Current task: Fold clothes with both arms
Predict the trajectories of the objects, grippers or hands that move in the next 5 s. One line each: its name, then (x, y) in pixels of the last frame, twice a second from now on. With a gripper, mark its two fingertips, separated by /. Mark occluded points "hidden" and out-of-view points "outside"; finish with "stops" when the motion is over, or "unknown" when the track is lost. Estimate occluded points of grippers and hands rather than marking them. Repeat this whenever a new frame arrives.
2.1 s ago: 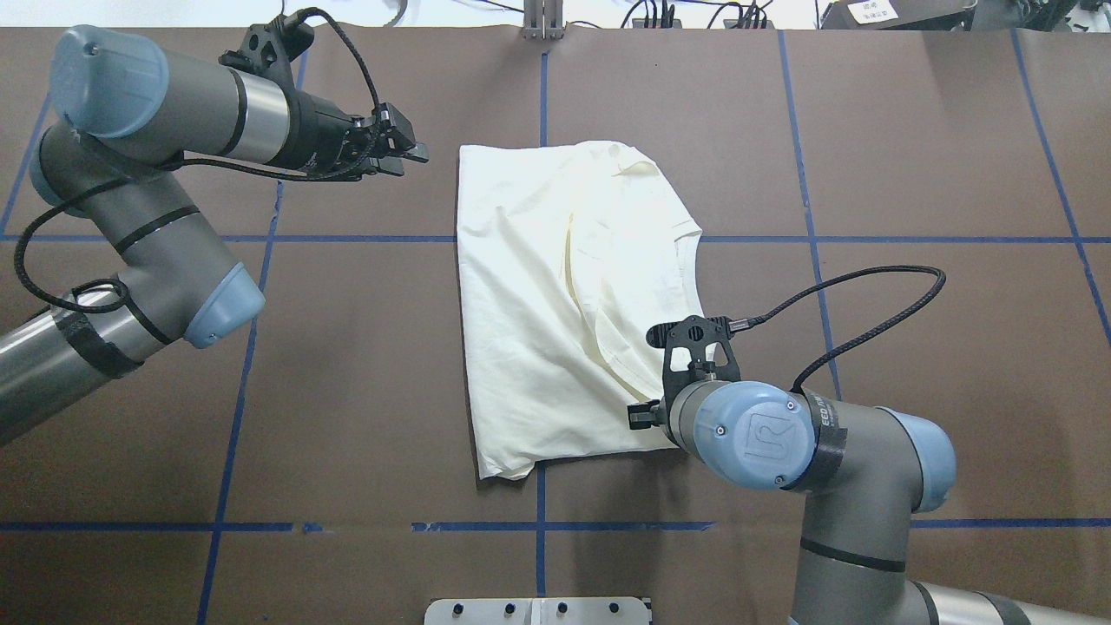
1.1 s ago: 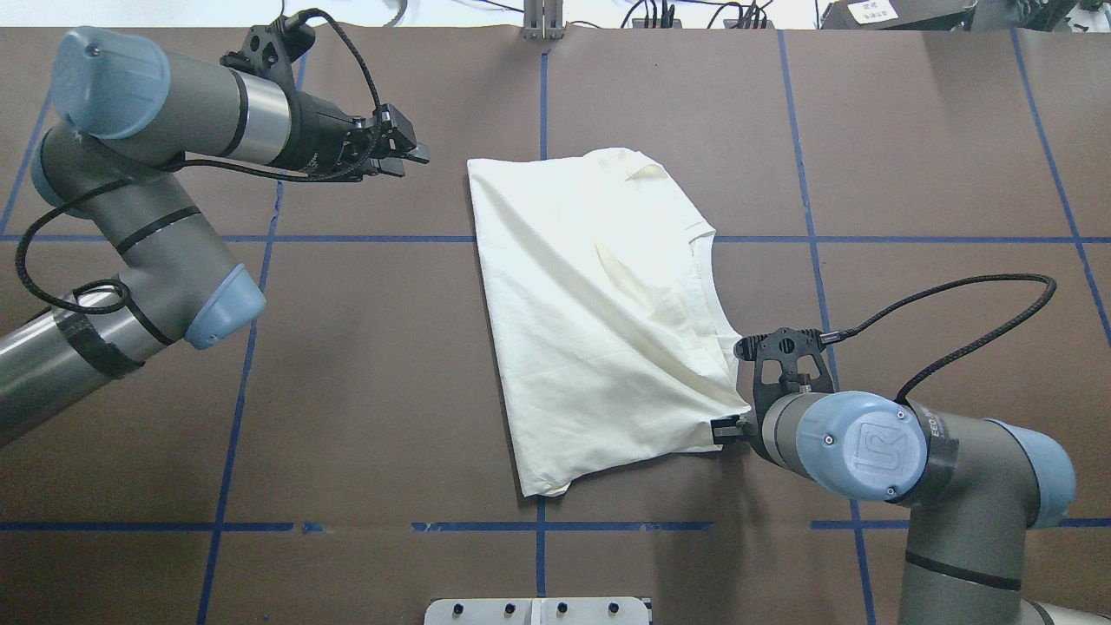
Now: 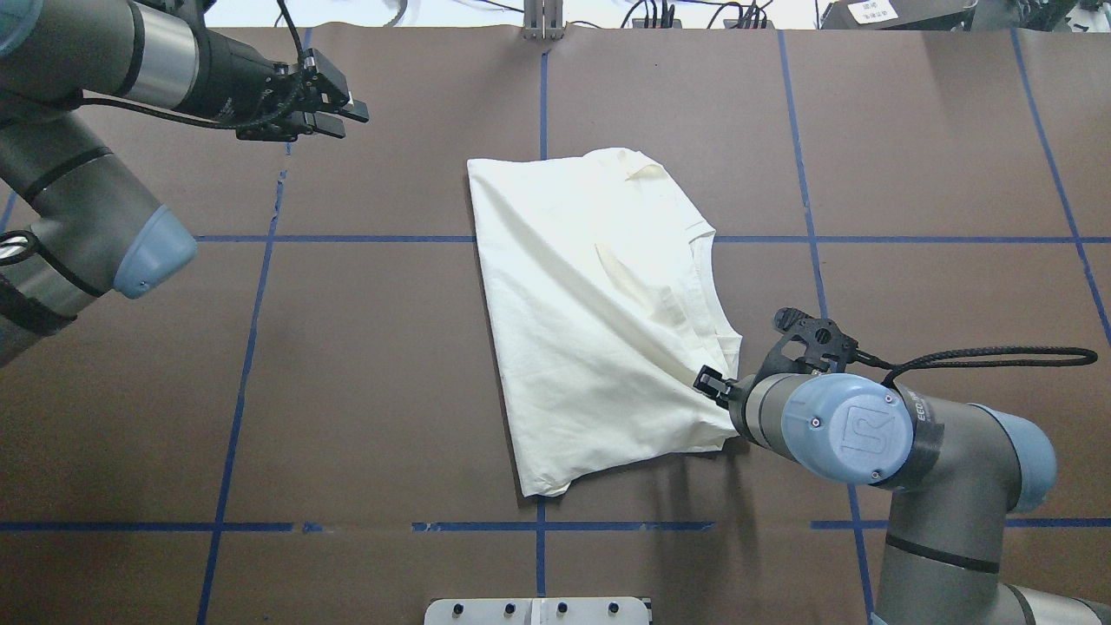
robot's left gripper: (345, 131)/(367, 116) (341, 133)/(363, 118) (342, 134)/(363, 119) (342, 135)/(363, 120) (342, 135)/(363, 121) (342, 135)/(363, 121) (340, 136)/(361, 122) (394, 221)/(415, 204) (464, 377)/(487, 361) (477, 458)/(506, 441) (480, 486)/(510, 470)
robot's right gripper: (709, 390)/(748, 411) (697, 376)/(738, 405) (702, 377)/(743, 407) (702, 389)/(743, 419) (700, 398)/(738, 426) (710, 410)/(719, 417) (700, 410)/(702, 413) (697, 425)/(700, 427) stops

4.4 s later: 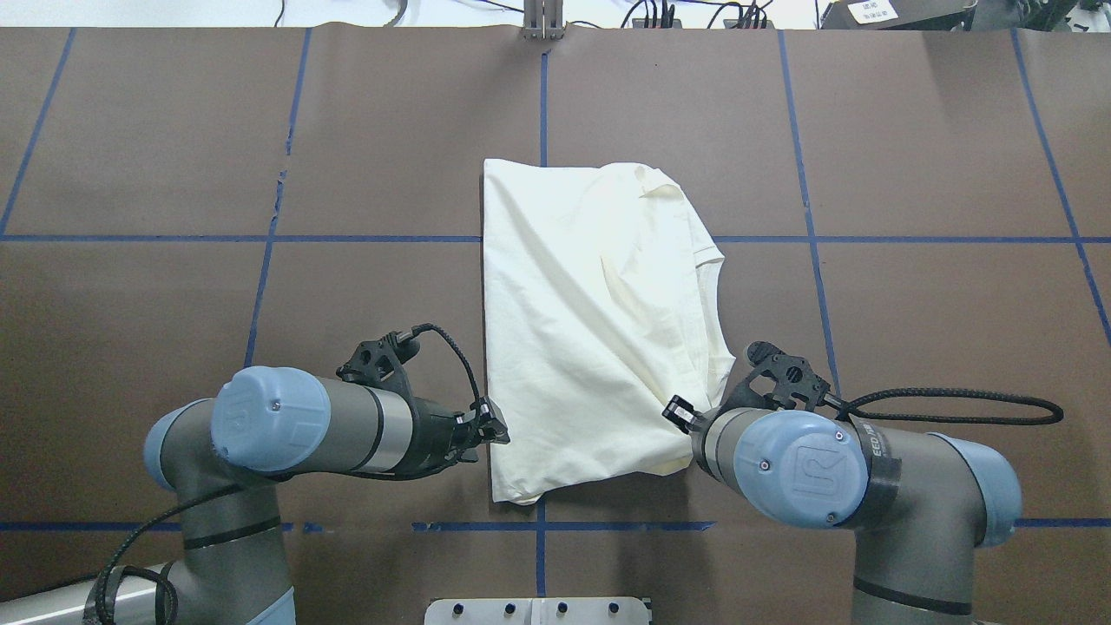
cream white T-shirt: (597, 328) (597, 328) (597, 328) (597, 328) (597, 328) (592, 330) (591, 314) (592, 274) (590, 258) (586, 252) (583, 246)
robot's left gripper: (476, 452)/(505, 435) (480, 484)/(510, 468) (481, 492)/(509, 478) (488, 494)/(512, 482) (503, 486)/(505, 485) (499, 472)/(500, 471) (498, 403)/(499, 402) (482, 263)/(484, 262) (494, 203)/(496, 202) (489, 187)/(491, 186) (482, 172)/(490, 168)
robot's right gripper: (697, 432)/(700, 434) (696, 432)/(699, 434) (696, 432)/(699, 434) (696, 432)/(699, 434) (696, 431)/(699, 433) (695, 425)/(698, 427) (702, 383)/(705, 386) (684, 289)/(687, 292) (660, 239)/(663, 241) (660, 225)/(662, 227) (658, 216)/(660, 218)

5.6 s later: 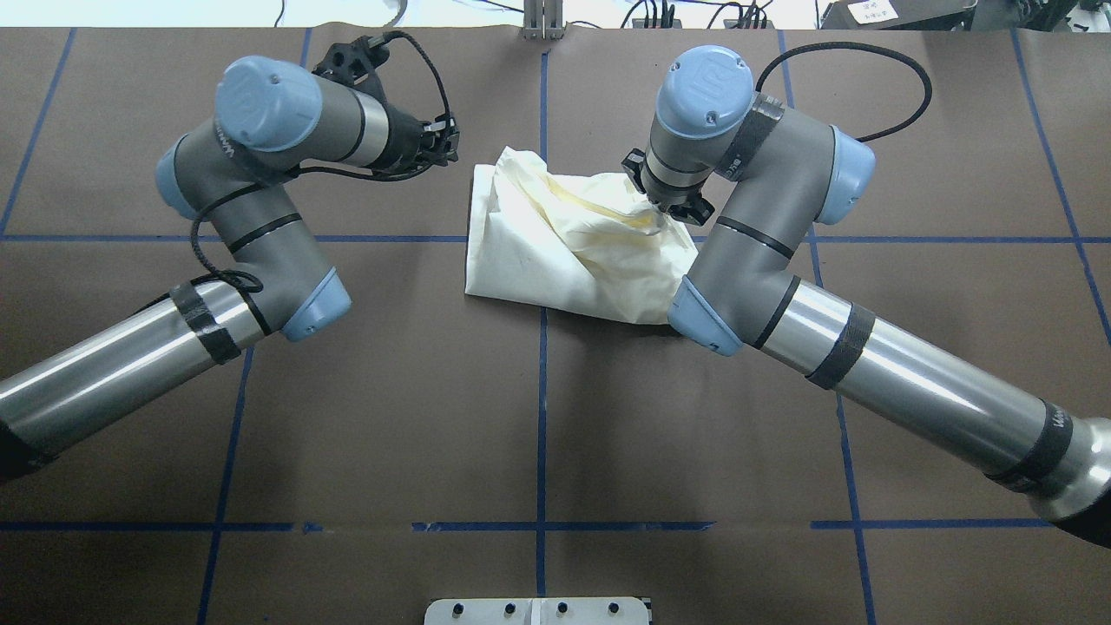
robot's left gripper: (444, 162)/(461, 153) (443, 206)/(443, 206) (462, 239)/(462, 239) (487, 250)/(488, 250) (502, 301)/(502, 301) (495, 342)/(495, 342) (511, 308)/(512, 308) (548, 283)/(548, 283) (538, 312)/(538, 312) (501, 321)/(501, 320) (508, 313)/(509, 313)
robot's right gripper: (657, 210)/(660, 212) (654, 205)/(656, 207) (653, 204)/(656, 206) (653, 204)/(655, 206) (653, 204)/(656, 206) (654, 206)/(657, 208) (639, 151)/(672, 174) (613, 148)/(668, 185) (610, 155)/(664, 192) (611, 157)/(665, 193) (610, 171)/(665, 206)

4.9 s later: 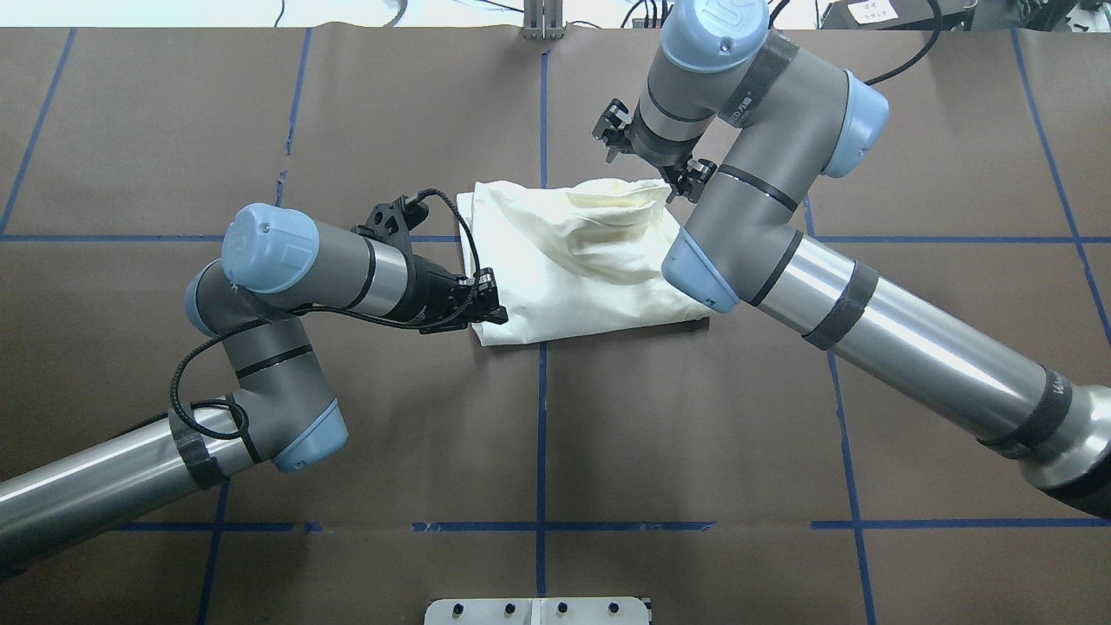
robot's left gripper: (503, 318)/(503, 317) (512, 298)/(512, 298) (494, 260)/(495, 260) (492, 254)/(492, 253) (492, 252)/(492, 252) (532, 227)/(532, 227) (578, 237)/(578, 236) (589, 227)/(590, 227) (538, 158)/(538, 158) (511, 116)/(511, 116) (381, 113)/(381, 113)
robot's right gripper: (613, 162)/(667, 198) (591, 207)/(643, 241) (603, 272)/(607, 274) (620, 221)/(620, 221) (672, 167)/(672, 167) (722, 132)/(722, 132) (770, 122)/(770, 122) (777, 129)/(777, 129) (776, 142)/(776, 142) (782, 132)/(782, 132) (868, 106)/(868, 106)

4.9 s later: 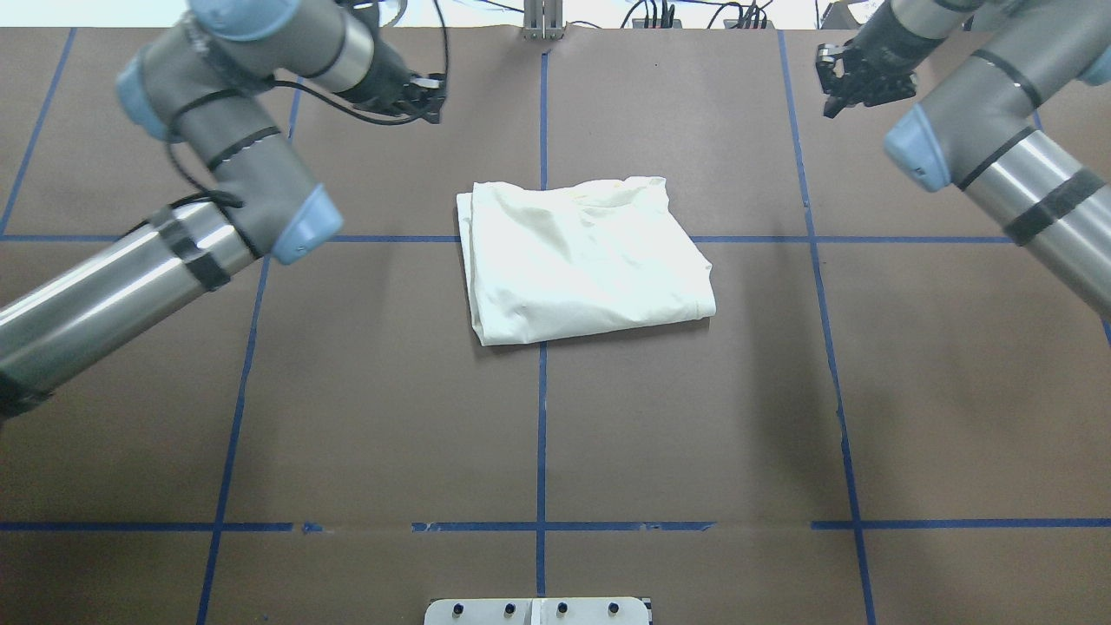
robot's left gripper: (430, 118)/(430, 118) (209, 85)/(209, 85) outside outside outside outside outside outside outside stops
robot's right gripper: (832, 114)/(832, 114) (1001, 89)/(1001, 89) outside outside outside outside outside outside outside outside outside

